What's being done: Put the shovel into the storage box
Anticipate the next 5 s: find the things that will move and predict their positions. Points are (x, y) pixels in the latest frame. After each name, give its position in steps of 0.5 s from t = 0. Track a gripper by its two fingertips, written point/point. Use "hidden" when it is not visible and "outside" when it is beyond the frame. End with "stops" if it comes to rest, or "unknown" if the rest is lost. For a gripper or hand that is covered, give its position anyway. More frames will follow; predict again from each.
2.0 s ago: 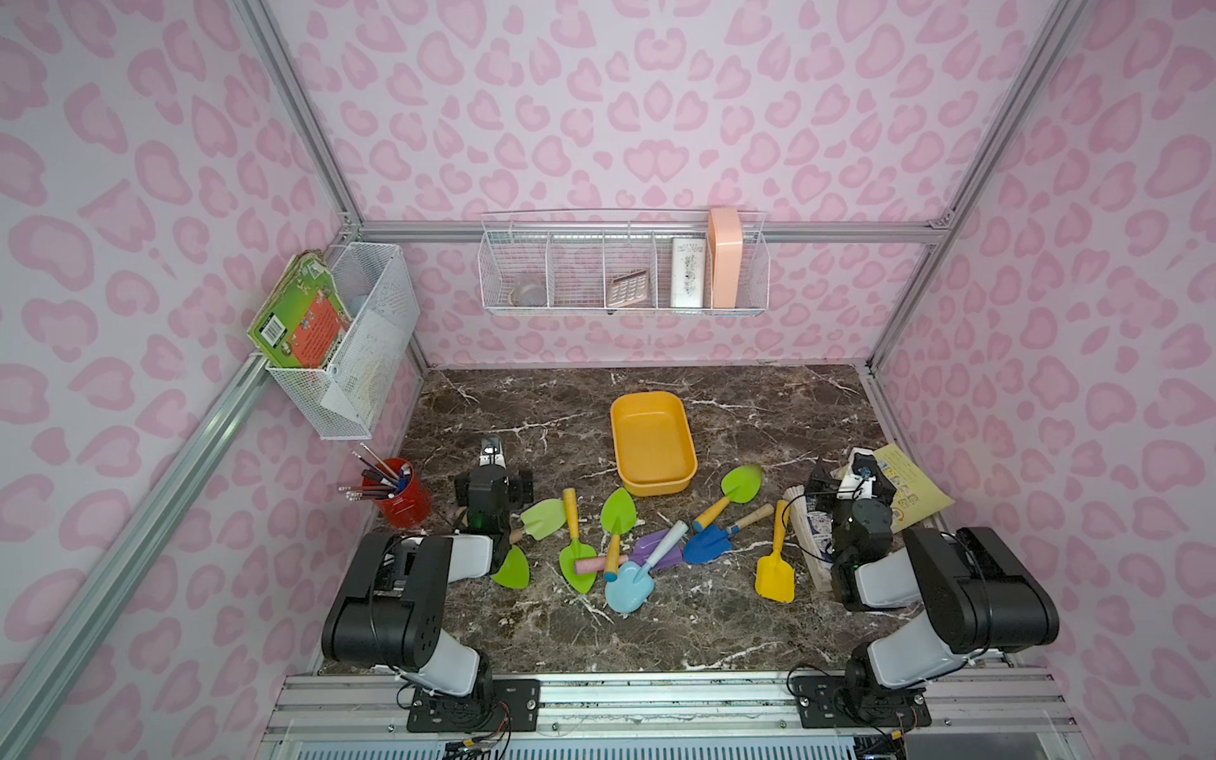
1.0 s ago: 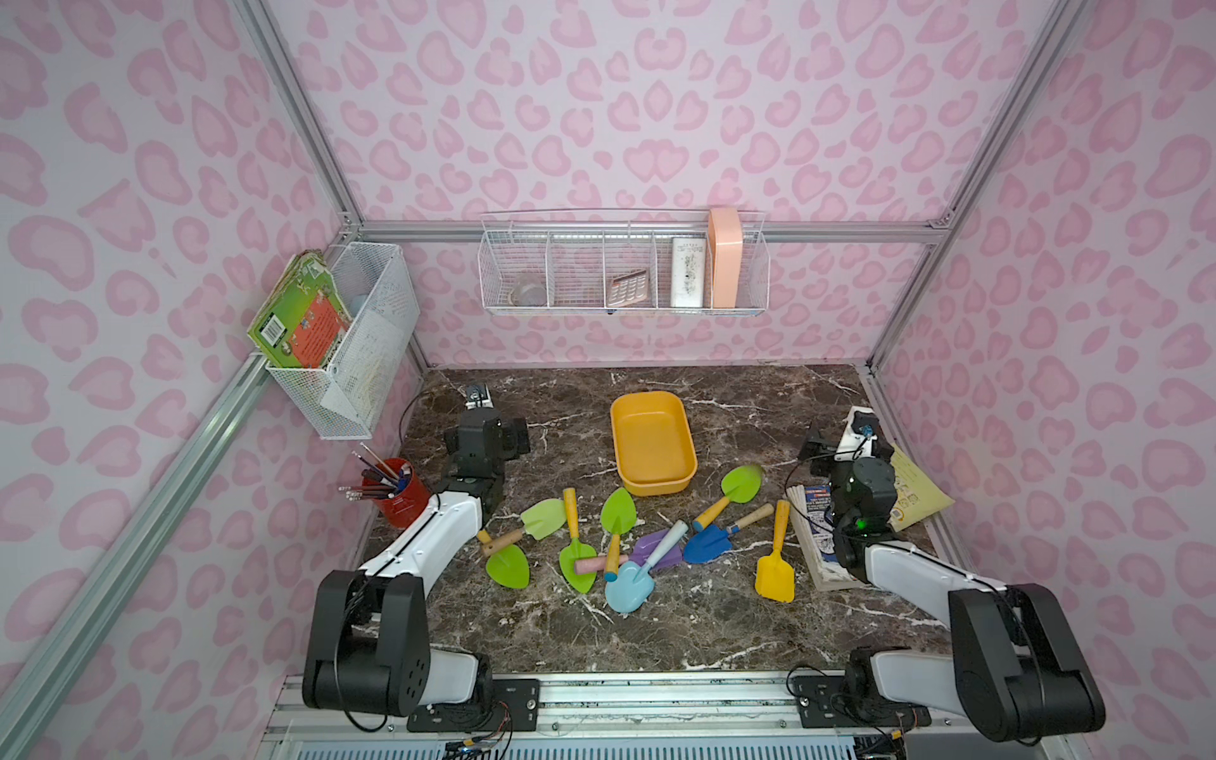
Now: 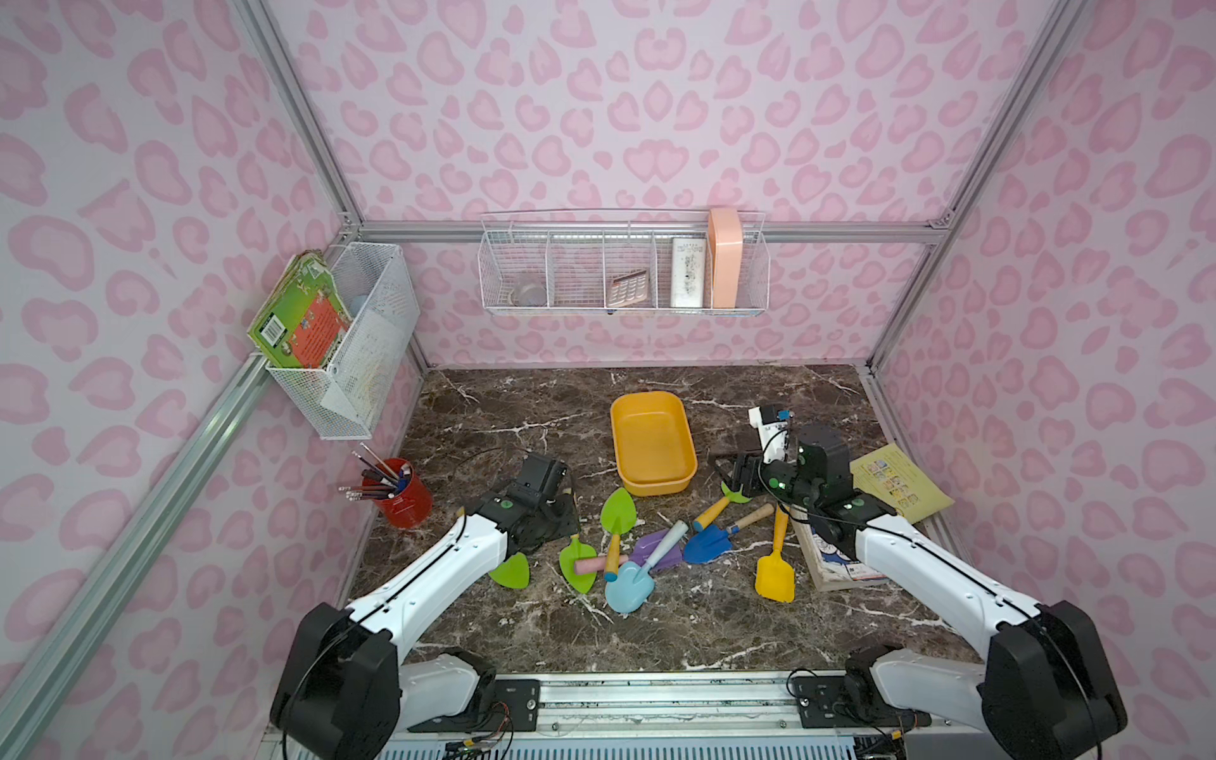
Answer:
green shovel with yellow handle: (576, 543) (576, 543) (576, 543) (572, 543) (568, 525) (563, 507) (587, 471) (623, 433) (642, 424) (640, 433) (636, 440)
robot's left gripper: (551, 525)/(576, 517) (565, 532)/(584, 527) (567, 537)/(580, 533) (569, 534)/(578, 533) (564, 518)/(572, 516) (556, 495)/(565, 495) (584, 459)/(593, 458) (622, 424)/(630, 423) (643, 417)/(651, 416) (641, 426)/(649, 426) (636, 434)/(644, 434)
robot's right gripper: (710, 459)/(728, 456) (712, 490)/(728, 488) (704, 495)/(721, 493) (700, 499)/(716, 497) (700, 500)/(717, 499) (701, 499)/(717, 498) (698, 464)/(717, 464) (690, 446)/(705, 447) (679, 467)/(689, 467) (681, 466)/(692, 467) (683, 452)/(698, 453)

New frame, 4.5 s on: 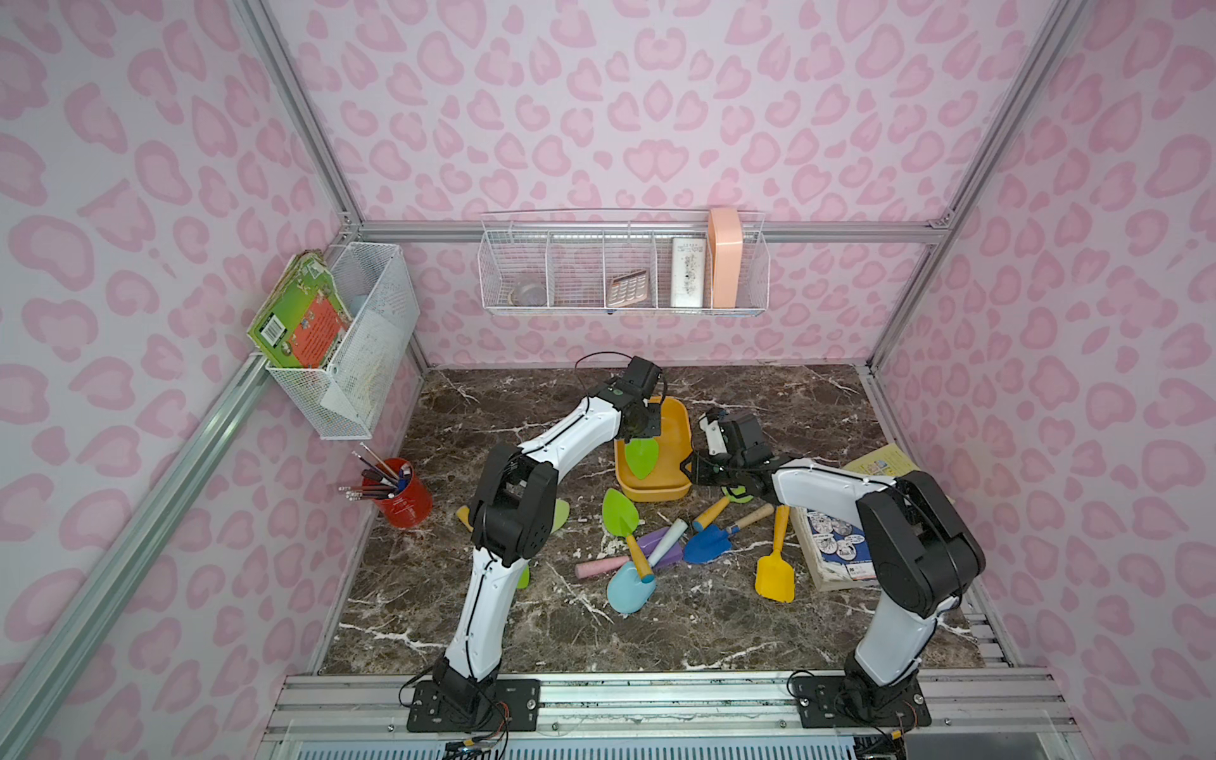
robot's left gripper: (641, 426)/(649, 426) (636, 434)/(644, 434) (630, 434)/(643, 434) (628, 418)/(647, 418) (617, 446)/(640, 447) (592, 506)/(614, 507) (612, 532)/(634, 536) (652, 534)/(668, 540) (655, 547)/(669, 553) (659, 546)/(666, 549) (666, 533)/(676, 537)
robot's right gripper: (681, 466)/(692, 467) (683, 452)/(698, 453) (701, 455)/(718, 455) (709, 458)/(747, 461) (711, 470)/(739, 471) (689, 501)/(714, 494) (679, 528)/(704, 523) (728, 515)/(754, 517) stops

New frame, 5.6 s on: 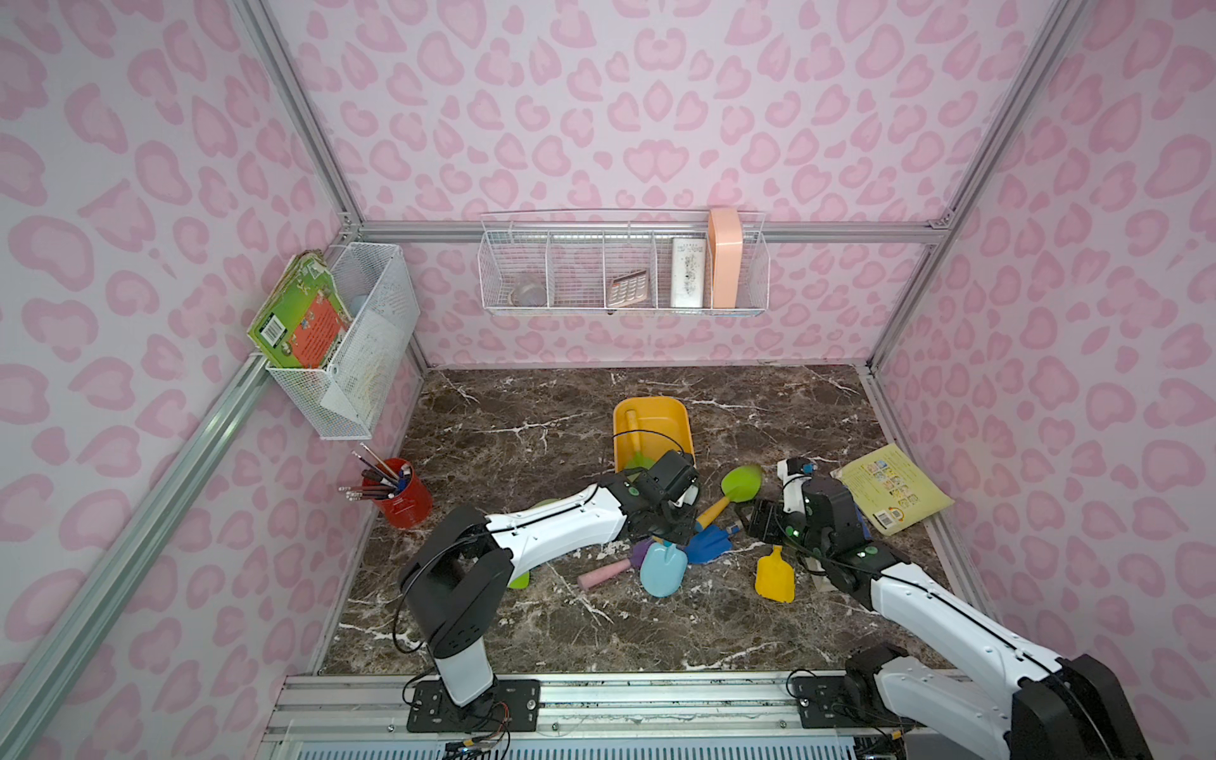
light blue shovel: (669, 545) (684, 555) (701, 543) (678, 504) (656, 462) (652, 435) (644, 446) (642, 454) stops
robot's left gripper: (679, 524)/(689, 527) (694, 535)/(702, 538) (711, 523)/(720, 525) (685, 485)/(695, 487) (654, 441)/(664, 442) (647, 416)/(657, 416) (636, 432)/(645, 432) (629, 435)/(644, 435) (635, 428)/(651, 427) (637, 457)/(658, 458) (599, 507)/(623, 508)
robot's right gripper: (737, 507)/(763, 512) (742, 502)/(769, 507) (747, 501)/(774, 506) (733, 493)/(760, 495) (712, 486)/(739, 486) (712, 485)/(738, 486) (712, 486)/(739, 487) (713, 486)/(739, 487) (712, 482)/(739, 482) (711, 478)/(738, 477) (691, 501)/(719, 495)

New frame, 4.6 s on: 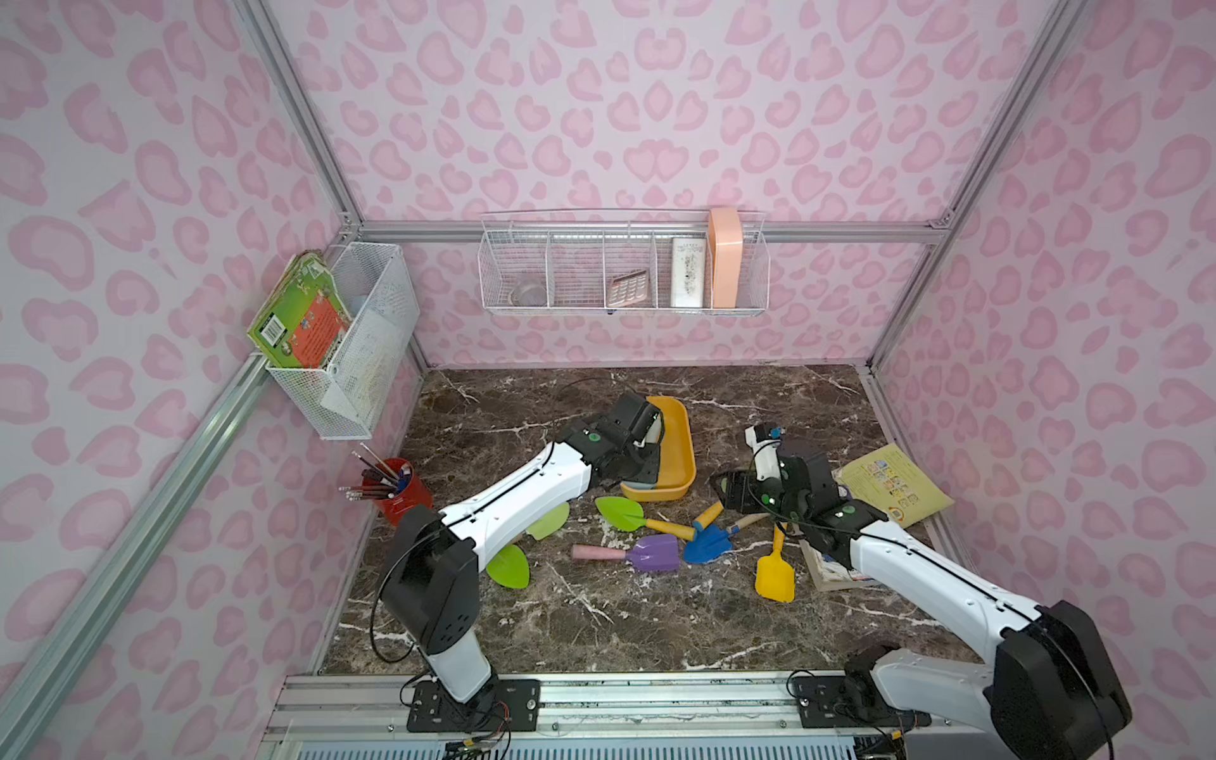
purple shovel with pink handle: (629, 553) (629, 553) (629, 553) (630, 554) (631, 555) (631, 555) (631, 555) (610, 564) (613, 538) (633, 461) (638, 436)
robot's left gripper: (635, 464)/(656, 466) (594, 512)/(618, 513) (578, 555)/(613, 548) (588, 552)/(620, 540) (586, 555)/(616, 544) (587, 557)/(617, 546) (589, 553)/(617, 542) (595, 544)/(605, 540) (605, 511)/(616, 509) (635, 436)/(645, 436) (641, 409)/(650, 410)
robot's right gripper: (711, 480)/(738, 479) (686, 506)/(713, 499) (668, 514)/(696, 504) (680, 514)/(709, 505) (667, 542)/(690, 531) (667, 564)/(686, 555) (667, 563)/(686, 555) (668, 559)/(687, 551) (676, 545)/(695, 537) (689, 525)/(709, 517) (695, 523)/(716, 518)

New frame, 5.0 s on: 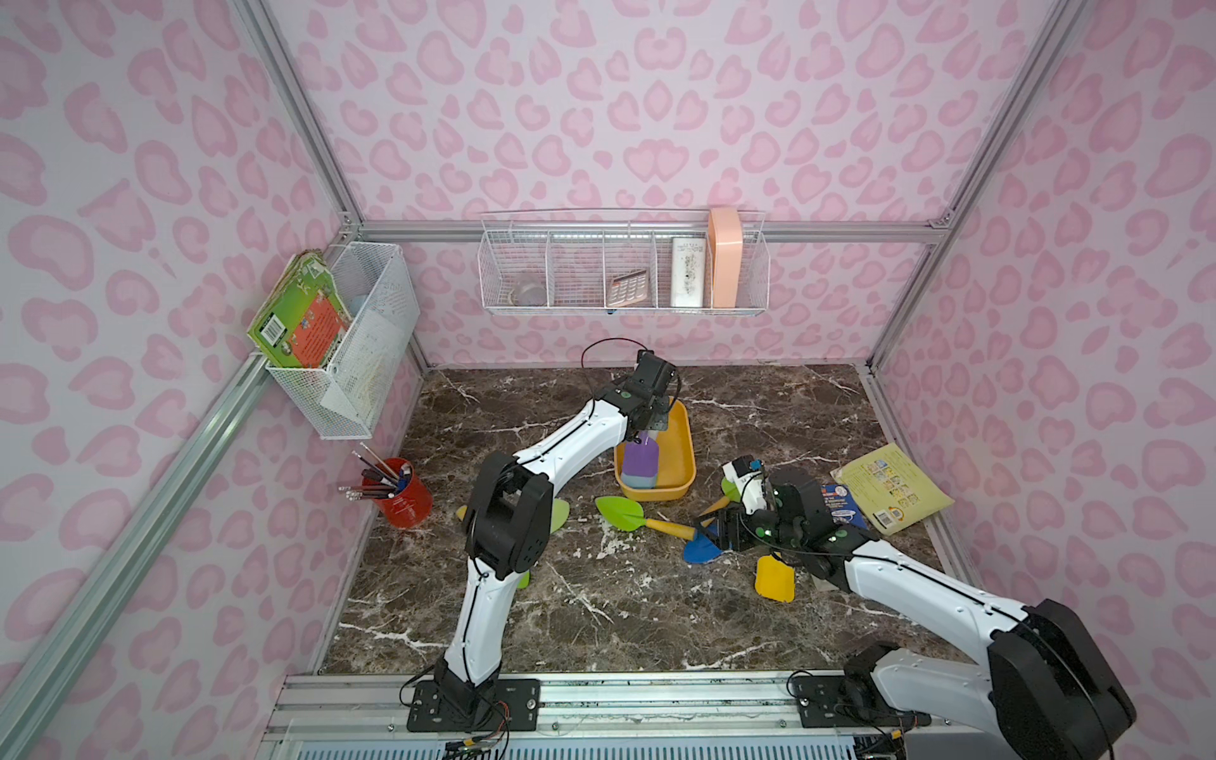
yellow shovel: (775, 555) (775, 555) (775, 555) (775, 555) (775, 555) (775, 555) (775, 555) (775, 555) (779, 552) (775, 509) (711, 450)
robot's left gripper: (641, 410)/(651, 410) (637, 418)/(647, 419) (633, 423)/(644, 423) (638, 405)/(655, 405) (652, 438)/(674, 440) (666, 507)/(686, 513) (677, 517)/(697, 522) (677, 520)/(696, 525) (674, 518)/(693, 523) (634, 498)/(662, 500) (592, 510)/(620, 507)
robot's right gripper: (695, 523)/(716, 517) (696, 523)/(717, 518) (697, 521)/(719, 516) (705, 508)/(730, 504) (728, 503)/(758, 503) (756, 512)/(788, 518) (768, 538)/(791, 545) (770, 543)/(786, 548) (776, 542)/(783, 544) (768, 498)/(775, 500) (700, 442)/(707, 442)

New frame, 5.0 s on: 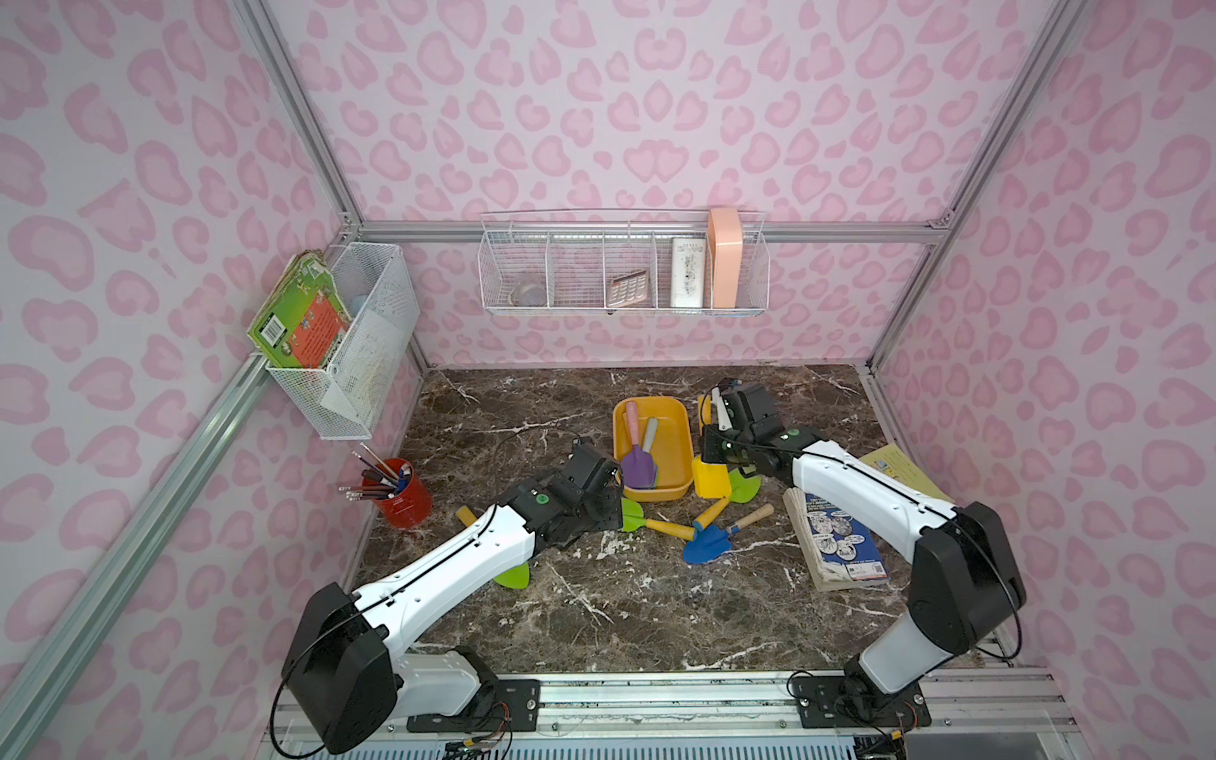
yellow shovel: (711, 450) (669, 424) (667, 440) (669, 444) (670, 445) (672, 446) (674, 448) stops
robot's right gripper: (700, 442)/(707, 442) (661, 417)/(667, 417) (664, 429)/(670, 429) (663, 434)/(674, 433) (666, 426)/(681, 426) (667, 426)/(682, 426) (664, 429)/(677, 429) (670, 425)/(676, 425) (672, 438)/(685, 438) (674, 426)/(691, 425) (693, 461)/(730, 460)

